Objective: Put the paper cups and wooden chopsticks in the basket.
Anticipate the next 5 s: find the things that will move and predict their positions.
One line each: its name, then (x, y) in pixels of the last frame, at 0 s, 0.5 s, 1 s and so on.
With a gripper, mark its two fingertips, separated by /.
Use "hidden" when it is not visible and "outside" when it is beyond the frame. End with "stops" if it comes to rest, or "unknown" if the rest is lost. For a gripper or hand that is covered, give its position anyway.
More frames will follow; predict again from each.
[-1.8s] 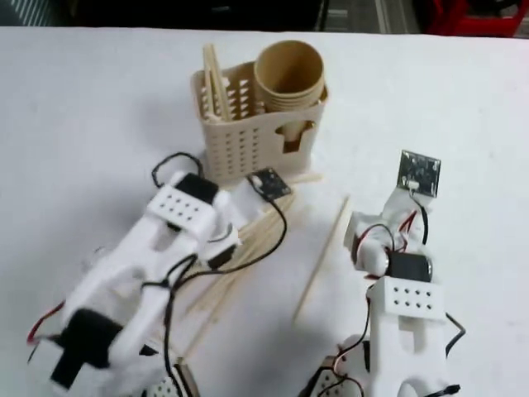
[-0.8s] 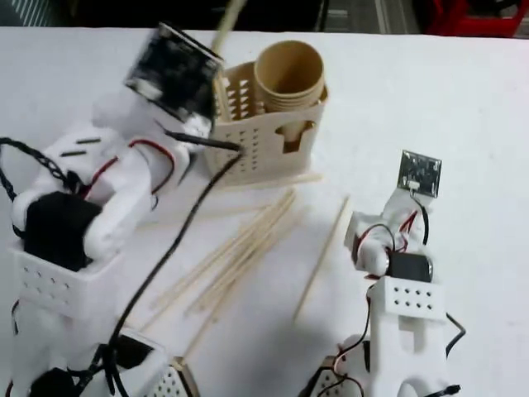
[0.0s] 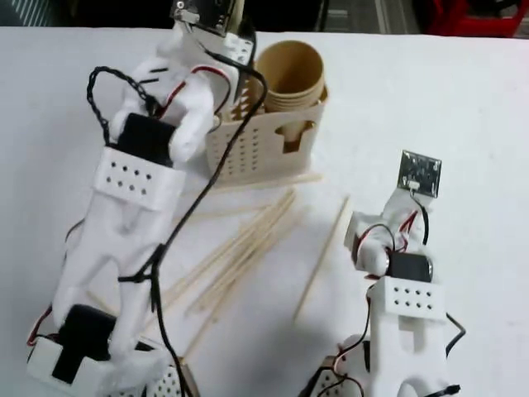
wooden chopstick: (229, 60) (236, 96) (236, 96) (236, 96) (236, 96) (236, 96) (236, 96) (236, 96) hidden hidden (236, 96)
wooden chopstick: (226, 298) (226, 298) (226, 298) (226, 298) (226, 298) (224, 282) (222, 259) (222, 238) (231, 141) (229, 111) (226, 82)
wooden chopstick: (254, 257) (254, 257) (254, 257) (254, 257) (254, 257) (249, 252) (245, 235) (244, 213) (252, 112) (241, 89) (229, 65)
left gripper: (226, 26)/(248, 23) (208, 56)/(242, 65) (204, 144)/(236, 158) (228, 212)/(252, 228) (243, 234)/(263, 249) (249, 234)/(261, 243) (250, 220)/(257, 226) (247, 199)/(255, 205) (246, 108)/(255, 113) (235, 78)/(245, 80) (224, 47)/(236, 46)
right gripper: (357, 235)/(370, 237) (357, 237)/(370, 240) (359, 237)/(373, 240) (365, 235)/(378, 239) stops

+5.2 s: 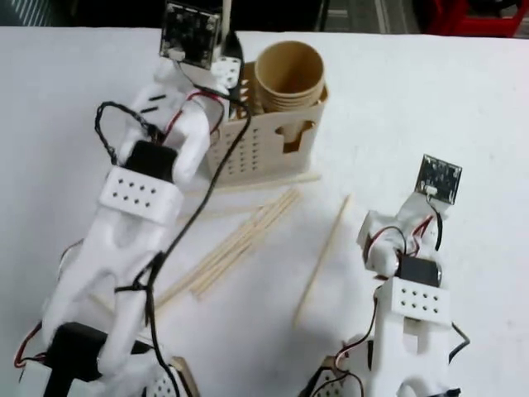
wooden chopstick: (225, 70) (244, 89) (251, 96) stops
wooden chopstick: (225, 56) (234, 85) (237, 96) stops
wooden chopstick: (249, 246) (249, 246) (249, 246) (249, 246) (249, 245) (249, 244) (254, 239) (254, 240) (255, 241) (257, 242) (260, 243)
left gripper: (220, 35)/(232, 33) (198, 52)/(225, 59) (134, 109)/(174, 114) (95, 173)/(130, 172) (102, 203)/(130, 202) (110, 207)/(132, 207) stops
right gripper: (369, 235)/(382, 239) (369, 235)/(382, 239) (352, 233)/(366, 236) (308, 228)/(327, 228) (269, 220)/(291, 223) (265, 217)/(288, 224) (276, 213)/(292, 220) (269, 210)/(289, 218) (272, 209)/(292, 217) (279, 208)/(298, 216) (286, 207)/(303, 216)

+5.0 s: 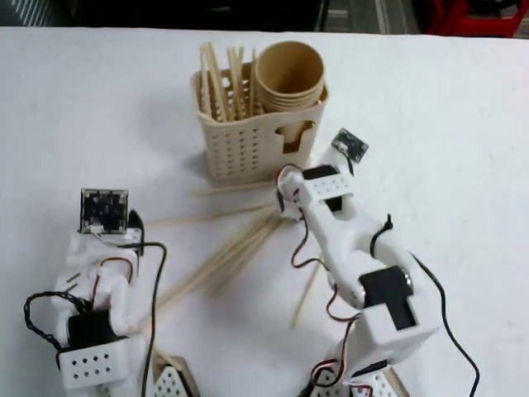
wooden chopstick: (260, 243) (258, 244) (258, 245) (258, 245) (243, 279) (264, 277) (294, 263) (309, 246) (302, 120) (279, 106) (255, 92)
wooden chopstick: (212, 258) (212, 258) (212, 258) (204, 265) stops
right gripper: (286, 207)/(303, 216) (254, 222)/(275, 228) (220, 238)/(244, 243) (224, 236)/(246, 246) (258, 240)/(271, 246) (290, 238)/(298, 244) (319, 234)/(326, 241) (336, 198)/(344, 203) (311, 89)/(321, 93) (284, 76)/(300, 78) (256, 63)/(279, 62)

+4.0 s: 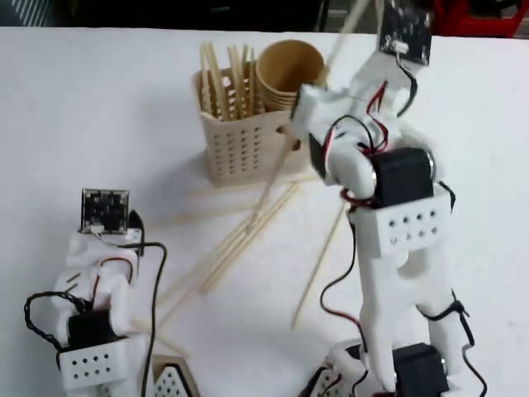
wooden chopstick: (302, 120) (279, 106) (255, 92) (232, 79) (233, 95) stops
wooden chopstick: (206, 275) (206, 275) (206, 275) (206, 275) (206, 275) (206, 275) (206, 275) (206, 275) (217, 268) (236, 255) (248, 221)
wooden chopstick: (202, 266) (202, 266) (202, 266) (202, 266) (202, 266) (202, 266) (202, 266) (202, 266) (212, 260) (228, 249) (228, 226)
wooden chopstick: (250, 237) (250, 237) (250, 237) (250, 237) (250, 237) (250, 237) (250, 237) (251, 237) (257, 242) (264, 249) (265, 251)
left gripper: (112, 209)/(134, 210) (113, 210)/(134, 210) (115, 210)/(134, 211) (117, 210)/(134, 211) (117, 210)/(134, 211) (132, 205)/(150, 208) (170, 226)/(187, 236) (200, 241)/(217, 256) (218, 244)/(231, 257) (233, 245)/(241, 253) (236, 221)/(242, 228)
right gripper: (311, 89)/(321, 93) (284, 76)/(300, 78) (256, 63)/(279, 62) (229, 50)/(258, 46) (289, 109)/(315, 110) (343, 171)/(365, 178) (351, 200)/(371, 207) (363, 206)/(382, 215) (372, 205)/(390, 215) (372, 206)/(390, 216) (378, 206)/(396, 216)

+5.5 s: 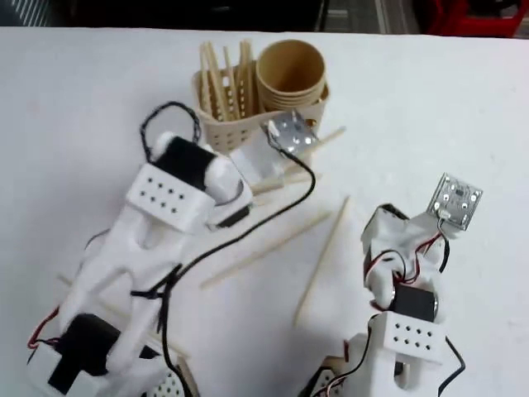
wooden chopstick: (258, 182) (262, 107) (250, 67) (244, 58) (243, 79) (243, 94) stops
wooden chopstick: (223, 201) (233, 185) (258, 207) (263, 214) stops
wooden chopstick: (123, 317) (123, 317) (123, 317) (123, 317) (123, 317) (123, 317) (123, 317) (123, 317) (123, 317) (119, 311) (110, 298)
left gripper: (236, 191)/(241, 198) (241, 119)/(249, 125) (252, 59)/(263, 62) (255, 15)/(268, 16) (242, 40)/(263, 49) (222, 76)/(248, 91) (189, 141)/(213, 159) (138, 217)/(156, 238) (91, 274)/(103, 297) (96, 290)/(102, 306) (86, 281)/(91, 291)

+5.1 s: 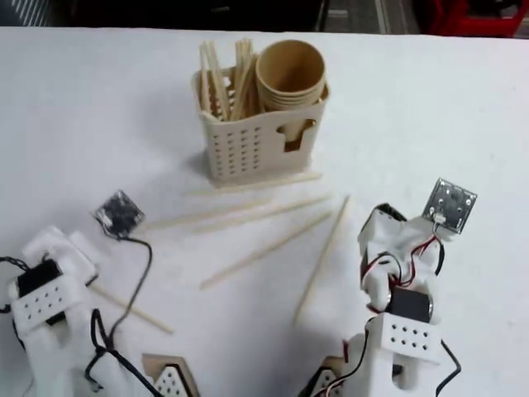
wooden chopstick: (108, 295) (108, 295) (108, 295) (108, 295) (108, 295) (108, 295) (94, 238) (79, 181) (112, 87) (183, 49) (213, 43)
left gripper: (83, 278)/(88, 287) (84, 281)/(102, 283) (86, 284)/(116, 280) (85, 284)/(116, 279) (85, 290)/(113, 280) (89, 299)/(117, 286) (81, 232)/(100, 224) (72, 166)/(84, 162) (107, 60)/(117, 60) (182, 18)/(192, 20) (215, 12)/(226, 14)

